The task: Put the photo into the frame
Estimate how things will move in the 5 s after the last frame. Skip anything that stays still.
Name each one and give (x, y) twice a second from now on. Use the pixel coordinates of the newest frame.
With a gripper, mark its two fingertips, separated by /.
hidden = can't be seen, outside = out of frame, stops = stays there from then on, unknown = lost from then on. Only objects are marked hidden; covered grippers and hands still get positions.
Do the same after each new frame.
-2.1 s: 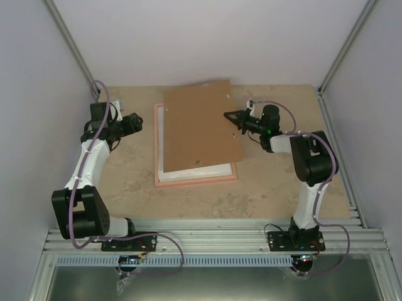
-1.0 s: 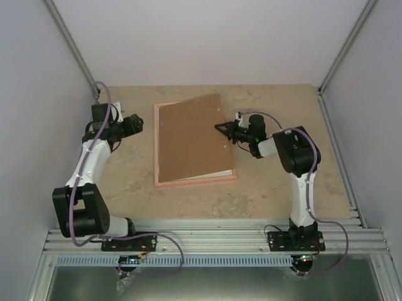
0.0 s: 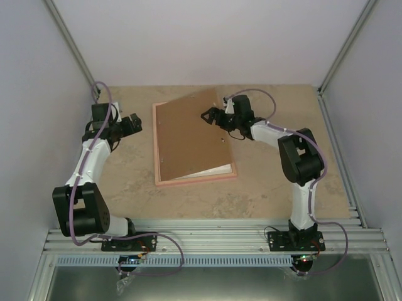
brown backing board: (192, 135) (191, 138) (191, 140) (206, 140) (215, 146) (222, 155) (222, 156) (223, 156) stops
pink wooden picture frame: (192, 141) (192, 141) (192, 141) (206, 141) (215, 147) (222, 156) (222, 156) (223, 157) stops
robot's left gripper: (120, 128)/(140, 121) (122, 129)/(142, 122) (138, 137)/(154, 131) (165, 137)/(173, 137) (186, 141)/(191, 144) (181, 146)/(188, 148) (184, 154)/(189, 155) stops
robot's right gripper: (202, 116)/(216, 122) (213, 114)/(230, 113) (243, 117)/(256, 113) (244, 135)/(254, 131) (251, 145)/(263, 135) (228, 159)/(231, 148) (196, 175)/(196, 167) (191, 171)/(191, 166) (188, 168)/(189, 164) (187, 171)/(187, 166) (185, 169)/(185, 167)

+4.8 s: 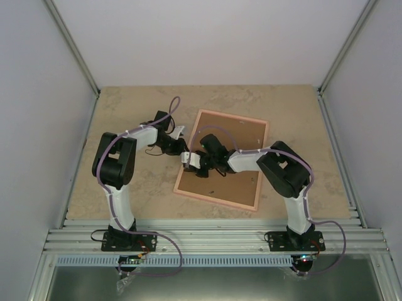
robot's left gripper: (186, 154)/(189, 154) (186, 153)/(189, 153) (186, 153)/(189, 153) (186, 153)/(189, 153) (186, 152)/(189, 152) (186, 152)/(190, 152) (186, 155)/(189, 155) (186, 155)/(189, 155) (189, 146)/(194, 146) stops
robot's right gripper: (185, 171)/(185, 167) (187, 167)/(187, 164) (189, 168)/(190, 163) (185, 167)/(185, 164) (185, 165)/(185, 164) (195, 164)/(197, 157) (208, 143)/(211, 137) (205, 134)/(208, 128) (204, 134)/(206, 130) (202, 133)/(204, 129) (202, 131)/(202, 130)

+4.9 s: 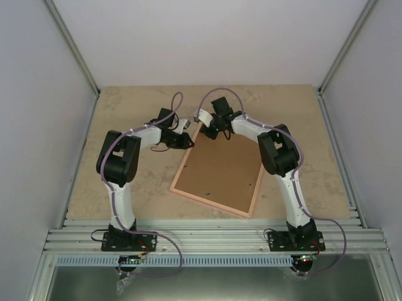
brown backing board: (222, 163) (222, 162) (219, 162) (219, 163) (216, 163) (206, 160) stops
pink wooden picture frame: (222, 164) (222, 162) (219, 163) (219, 164) (216, 163) (206, 160) stops
robot's left gripper: (191, 146)/(194, 146) (191, 145)/(194, 145) (187, 145)/(190, 145) (179, 139)/(189, 140) (180, 138)/(190, 141) (213, 160)/(218, 169) (222, 173)/(224, 176) (226, 171)/(227, 174) (231, 170)/(232, 172) (238, 170)/(238, 171) (240, 172)/(240, 172)
robot's right gripper: (201, 131)/(202, 130) (202, 129)/(203, 129) (213, 124)/(218, 118) (272, 141)/(280, 141) (260, 149)/(264, 150) (242, 134)/(245, 135) (240, 142)/(245, 142) (235, 149)/(241, 148) (236, 147)/(240, 147) stops

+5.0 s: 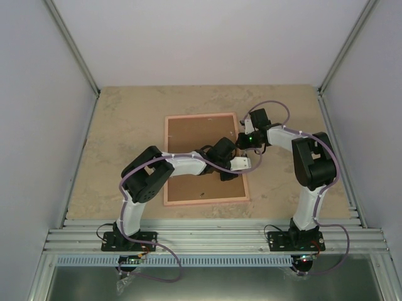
robot's left gripper: (240, 173)/(240, 173) (236, 169)/(236, 171) (218, 137)/(220, 139) (225, 133)/(227, 135) (227, 131)/(228, 132) (231, 132)/(231, 132) (231, 134)/(233, 135) (225, 132)/(228, 136) (228, 133)/(230, 136) (230, 132)/(231, 134) (216, 135)/(221, 143)

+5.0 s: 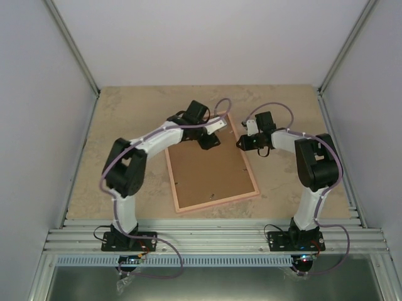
brown backing board: (207, 161) (212, 162) stops
pink wooden picture frame: (207, 161) (212, 163) stops
robot's left gripper: (214, 136)/(219, 144) (183, 119)/(194, 125) (196, 119)/(205, 126) (198, 120)/(206, 126) (201, 120)/(205, 124) (201, 119)/(205, 124) (199, 120)/(204, 127) (201, 119)/(205, 127) (205, 120)/(207, 126) (205, 120)/(206, 123) (198, 121)/(204, 132)

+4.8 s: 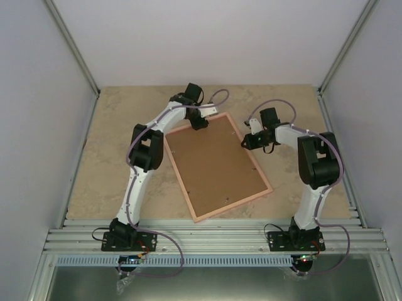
brown backing board: (215, 164) (215, 157) (215, 157) (215, 157) (215, 157) (215, 157) (213, 156) stops
pink wooden picture frame: (215, 165) (215, 158) (215, 158) (215, 158) (215, 158) (215, 158) (213, 157) stops
robot's left gripper: (202, 117)/(206, 127) (196, 134)/(203, 144) (198, 161)/(204, 170) (197, 164)/(203, 172) (199, 165)/(205, 172) stops
robot's right gripper: (242, 145)/(245, 144) (238, 131)/(246, 129) (246, 155)/(250, 140) (245, 201)/(239, 184) (239, 202)/(232, 188) (236, 198)/(231, 186) (234, 197)/(230, 188) (232, 197)/(227, 186) (232, 197)/(228, 188) stops

